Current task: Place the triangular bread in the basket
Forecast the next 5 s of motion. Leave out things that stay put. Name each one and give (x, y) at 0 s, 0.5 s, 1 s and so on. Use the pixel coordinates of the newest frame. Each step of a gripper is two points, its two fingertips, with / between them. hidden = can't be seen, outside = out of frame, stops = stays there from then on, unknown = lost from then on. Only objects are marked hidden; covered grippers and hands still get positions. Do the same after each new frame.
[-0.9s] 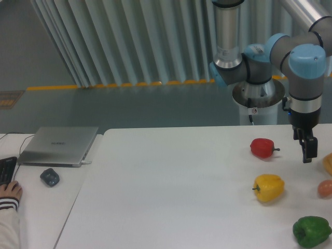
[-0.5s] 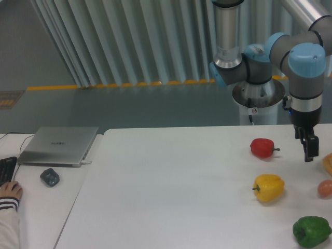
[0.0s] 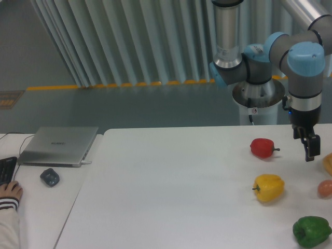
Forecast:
golden triangular bread: (329, 164) (329, 164) (329, 164) (329, 164) (329, 164) (329, 164) (329, 161) (329, 157) (329, 154) hidden hidden
gripper: (310, 160)/(299, 139) (321, 156)/(305, 136) outside/(325, 133) outside/(325, 135) outside/(327, 139) outside/(329, 148) outside/(331, 155) outside outside outside outside

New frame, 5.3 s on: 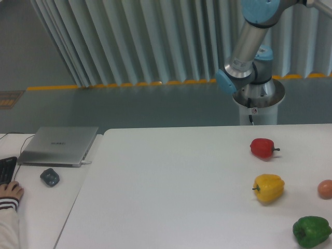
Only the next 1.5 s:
gripper: outside outside (327, 151)/(318, 131) (323, 158)/(315, 136)

